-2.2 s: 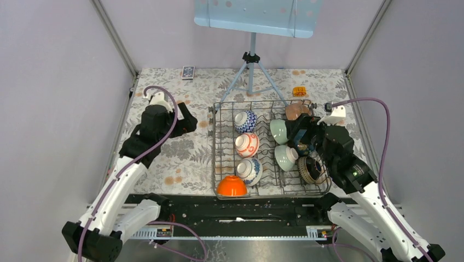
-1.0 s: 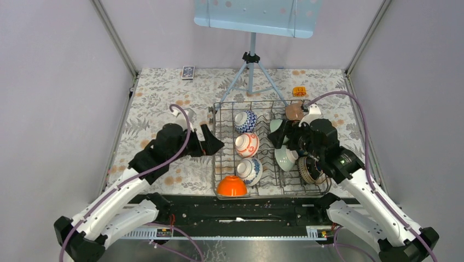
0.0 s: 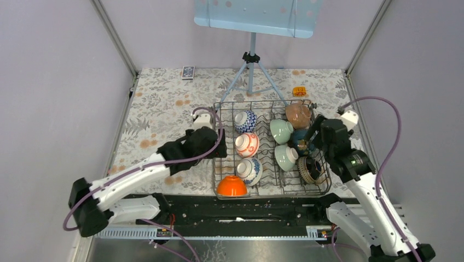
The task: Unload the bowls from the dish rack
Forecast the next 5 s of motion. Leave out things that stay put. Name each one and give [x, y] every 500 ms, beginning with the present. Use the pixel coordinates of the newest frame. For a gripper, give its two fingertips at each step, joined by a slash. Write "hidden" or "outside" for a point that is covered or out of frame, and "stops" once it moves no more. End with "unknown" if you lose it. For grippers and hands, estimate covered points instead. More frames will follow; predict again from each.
wire dish rack: [270, 148] [270, 148] [270, 148] [267, 147] [260, 147] [249, 147] [244, 147] stops
blue lattice-patterned bowl: [246, 122] [246, 122] [246, 122] [243, 121] [237, 121] [228, 120] [224, 119] stops
red-patterned white bowl: [247, 144] [247, 144] [247, 144] [244, 144] [237, 144] [229, 143] [224, 143] stops
white bowl with blue flowers: [249, 171] [249, 171] [249, 171] [247, 171] [239, 170] [230, 169] [224, 169] stops
orange bowl: [232, 187] [232, 187] [232, 187] [229, 187] [221, 186] [211, 184] [205, 184] stops
pale green bowl: [281, 131] [281, 131] [281, 131] [278, 131] [272, 130] [263, 130] [258, 130] stops
pale green bowl with white foot: [286, 157] [286, 157] [286, 157] [283, 157] [276, 156] [266, 156] [261, 156] stops
pinkish-brown bowl: [298, 115] [298, 115] [298, 115] [295, 115] [289, 114] [280, 114] [276, 114] stops
dark teal bowl: [303, 142] [303, 142] [303, 142] [301, 142] [295, 141] [284, 141] [279, 141] stops
dark patterned bowl with tan interior: [310, 169] [310, 169] [310, 169] [308, 169] [300, 168] [289, 168] [284, 169] stops
robot's left gripper: [204, 147]/[225, 147] [200, 143]/[218, 139] [206, 146]/[221, 143] [211, 145]/[216, 143] [204, 144]/[207, 143] [194, 143]/[198, 142] [185, 143]/[191, 140] [173, 133]/[192, 124] [211, 145]/[227, 141] [235, 161]/[253, 156] [243, 161]/[258, 155]
robot's right gripper: [309, 130]/[327, 139] [318, 136]/[332, 148] [314, 137]/[325, 149] [313, 137]/[324, 149] [303, 127]/[318, 140] [287, 124]/[302, 133] [276, 126]/[291, 133] [278, 117]/[294, 123] [260, 129]/[274, 130] [269, 138]/[285, 142] [275, 142]/[292, 146]

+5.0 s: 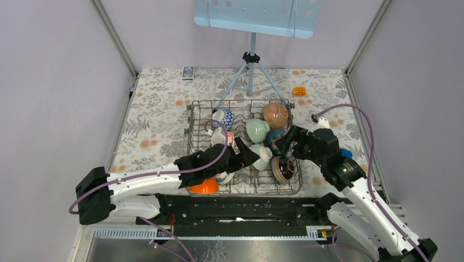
robot's left gripper: [244, 162]/[259, 156] [262, 174]/[274, 168] [267, 174]/[275, 168] [268, 174]/[276, 168] [271, 171]/[279, 167] [277, 170]/[282, 167] [280, 169]/[284, 168] [284, 169]/[286, 168] [285, 168]/[287, 167] [285, 168]/[287, 167] [290, 168]/[290, 168]
robot's right gripper: [276, 142]/[293, 146] [287, 149]/[302, 156] [287, 151]/[300, 158] [286, 154]/[299, 159] [286, 154]/[300, 159] [286, 155]/[299, 160] [286, 157]/[298, 162] [286, 157]/[297, 162] [287, 157]/[298, 162] [286, 157]/[299, 162] [285, 153]/[300, 159]

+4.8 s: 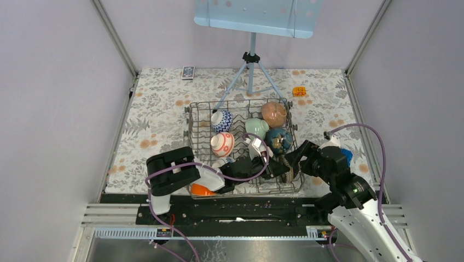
dark patterned bowl with tan interior: [289, 168] [288, 169] [288, 168] [290, 166] [278, 153] [259, 137] [247, 139] [243, 160] [241, 177] [241, 183] [240, 184]
robot's left gripper: [289, 167]/[289, 167] [290, 168]/[290, 168] [290, 168]/[291, 168] [292, 166]/[292, 166] [286, 161]/[286, 161] [259, 139]/[259, 139] [244, 157]/[244, 157] [237, 179]/[237, 179] [232, 192]/[232, 192] [232, 197]/[232, 198] [231, 198]/[231, 198]
robot's right gripper: [285, 155]/[300, 161] [286, 152]/[301, 159] [287, 147]/[302, 152] [289, 144]/[305, 149] [299, 131]/[317, 133] [292, 121]/[310, 123] [273, 108]/[293, 109] [259, 127]/[279, 120] [257, 160]/[272, 149] [250, 176]/[261, 166] [250, 180]/[257, 172]

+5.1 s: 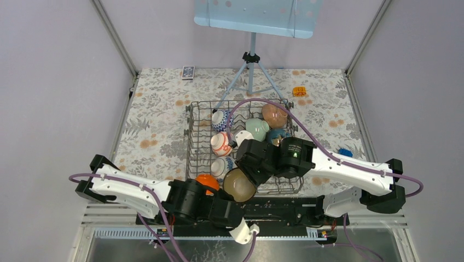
dark patterned bowl with tan interior: [240, 185] [240, 185] [240, 183] [246, 152] [301, 114] [323, 109] [328, 106] [331, 103] [332, 104] stops
robot's left gripper: [231, 198]/[231, 199] [231, 199]/[230, 199] [234, 192]/[230, 201] [237, 156]/[245, 185] [214, 138]/[238, 151] [214, 148]/[238, 154] [220, 158]/[244, 162] [229, 165]/[252, 171] [229, 164]/[253, 171] [231, 166]/[254, 172] [232, 168]/[255, 175]
robot's right gripper: [250, 179]/[257, 172] [248, 179]/[253, 174] [251, 174]/[251, 174] [257, 147]/[257, 147] [314, 112]/[314, 112] [334, 120]/[334, 120] [336, 120]/[336, 120] [339, 113]/[339, 113] [340, 114]/[340, 114] stops

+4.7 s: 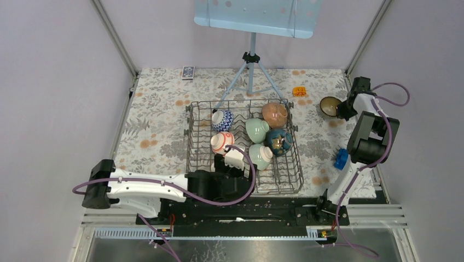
robot's left gripper: [231, 167]/[254, 173] [233, 169]/[256, 176] [234, 169]/[256, 177] [237, 167]/[260, 174] [227, 156]/[250, 160] [220, 147]/[243, 148] [228, 149]/[249, 151] [236, 155]/[254, 155] [242, 158]/[254, 155] [247, 157]/[257, 153] [250, 158]/[257, 154]
robot's right gripper: [339, 117]/[339, 117] [338, 115]/[340, 119] [335, 109]/[346, 125] [330, 83]/[344, 99] [305, 104]/[325, 112] [282, 130]/[302, 130] [260, 126]/[281, 124] [260, 132]/[279, 133] [271, 141]/[289, 142] [271, 145]/[288, 145] [269, 144]/[286, 145]

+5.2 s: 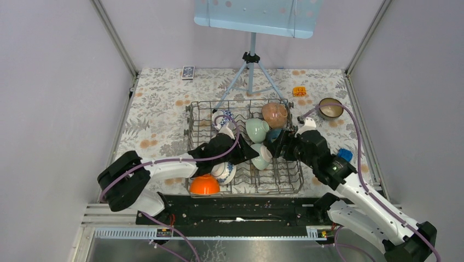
robot's left gripper: [252, 157]/[259, 154] [254, 157]/[259, 155] [256, 158]/[260, 156] [256, 158]/[260, 156] [257, 157]/[262, 156] [257, 157]/[262, 156] [258, 158]/[262, 157] [264, 158]/[266, 157] [264, 160]/[267, 159] [267, 161]/[268, 161] [268, 162]/[268, 162]
robot's right gripper: [268, 146]/[283, 147] [267, 150]/[278, 152] [266, 150]/[274, 152] [266, 150]/[272, 152] [268, 153]/[273, 154] [269, 154]/[273, 155] [269, 154]/[273, 155] [270, 154]/[275, 155] [270, 154]/[275, 155] stops

